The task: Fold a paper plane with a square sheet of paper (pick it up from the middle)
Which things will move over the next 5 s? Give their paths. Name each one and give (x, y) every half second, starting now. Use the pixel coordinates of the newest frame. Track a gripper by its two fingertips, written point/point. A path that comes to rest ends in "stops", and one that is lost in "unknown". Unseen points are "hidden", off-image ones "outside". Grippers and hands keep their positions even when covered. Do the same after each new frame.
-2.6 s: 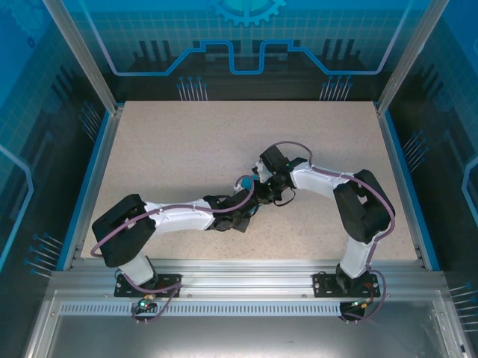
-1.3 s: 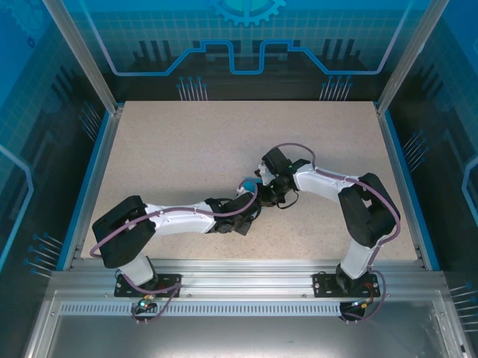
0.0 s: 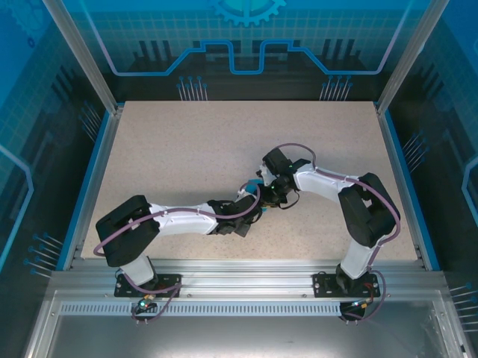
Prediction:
robot's left gripper: (240, 220)/(240, 220) (244, 222)/(245, 222) (244, 222)/(245, 222) (242, 220)/(243, 220) (242, 219)/(243, 219) (239, 221)/(243, 222) (241, 223)/(241, 223) (246, 226)/(246, 226) (244, 227)/(248, 227) (238, 223)/(245, 224) (242, 220)/(249, 220)
robot's right gripper: (254, 206)/(259, 207) (260, 196)/(270, 197) (259, 207)/(265, 208) (250, 206)/(253, 207) (244, 203)/(246, 203) (245, 204)/(247, 205) stops

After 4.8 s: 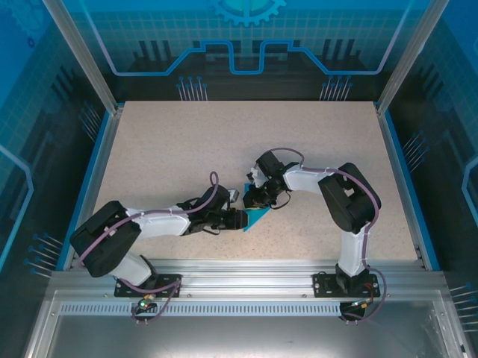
robot's left gripper: (239, 222)/(247, 221) (244, 222)/(247, 222) (244, 223)/(245, 223) (244, 223)/(244, 223) (244, 224)/(245, 224) (245, 227)/(246, 227) (242, 230)/(247, 230) (250, 217)/(254, 217) (247, 223)/(251, 223) (248, 229)/(251, 228) (250, 232)/(253, 232)
robot's right gripper: (245, 208)/(247, 208) (244, 208)/(247, 208) (245, 197)/(250, 198) (246, 205)/(248, 205) (244, 210)/(246, 211) stops

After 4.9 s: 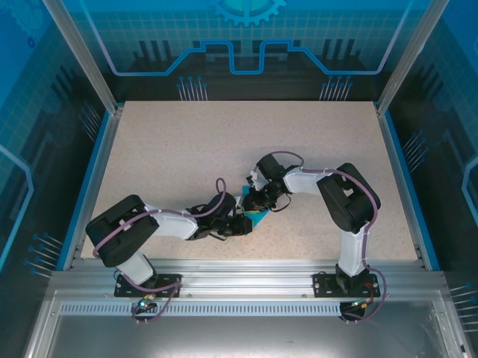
robot's left gripper: (249, 230)/(252, 230) (249, 241)/(252, 240) (242, 222)/(246, 221) (250, 223)/(252, 223) (251, 225)/(252, 225) (252, 225)/(253, 225) (253, 224)/(254, 224) (253, 224)/(254, 224) (250, 227)/(252, 227) (242, 211)/(248, 210) (239, 217)/(245, 217)
robot's right gripper: (244, 211)/(247, 211) (244, 211)/(247, 211) (244, 211)/(247, 211) (244, 211)/(247, 211) (252, 197)/(255, 198) (247, 204)/(250, 205) (248, 201)/(250, 202) (253, 181)/(255, 181) (260, 170)/(264, 171) (270, 203)/(279, 205) (259, 211)/(267, 212)

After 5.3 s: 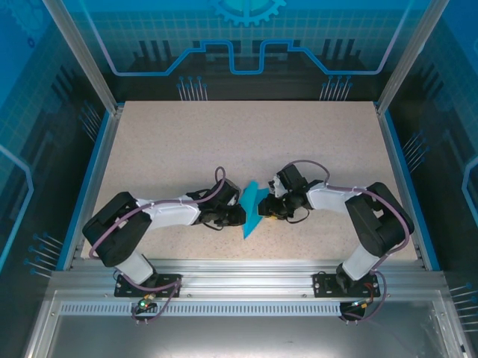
folded turquoise paper: (253, 207) (255, 208) (255, 208) (258, 204) (259, 202) (253, 210) (246, 214) (240, 216) (240, 216) (242, 217) (245, 216)
robot's left gripper: (239, 220)/(243, 220) (243, 221)/(245, 221) (243, 222)/(245, 222) (243, 222)/(245, 222) (233, 213)/(238, 212) (202, 212)/(209, 210) (194, 215)/(202, 211) (209, 224)/(218, 221) (218, 227)/(227, 224) (221, 228)/(231, 225) (227, 230)/(239, 226)
robot's right gripper: (259, 214)/(265, 216) (256, 212)/(260, 213) (251, 211)/(258, 213) (250, 212)/(254, 213) (264, 198)/(265, 198) (266, 211)/(269, 209) (236, 221)/(256, 212) (253, 222)/(255, 221) (248, 226)/(250, 226) (254, 223)/(256, 223) (255, 224)/(257, 224)

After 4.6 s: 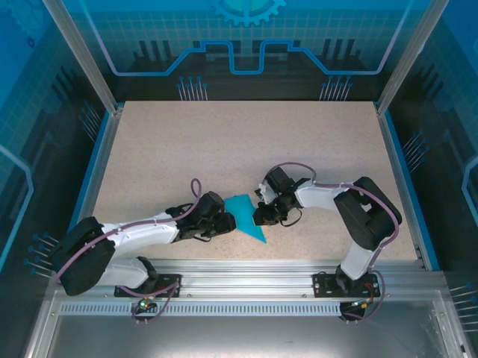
robot's left gripper: (222, 228)/(233, 225) (230, 229)/(241, 225) (239, 223)/(244, 221) (246, 218)/(246, 218) stops
robot's right gripper: (255, 224)/(257, 224) (255, 224)/(257, 224) (255, 223)/(257, 224) (258, 219)/(261, 219) (263, 222)/(270, 218) (251, 236)/(256, 228) (251, 231)/(256, 225) (251, 236)/(257, 227) (250, 232)/(255, 224) (248, 228)/(253, 222) (250, 227)/(254, 222)

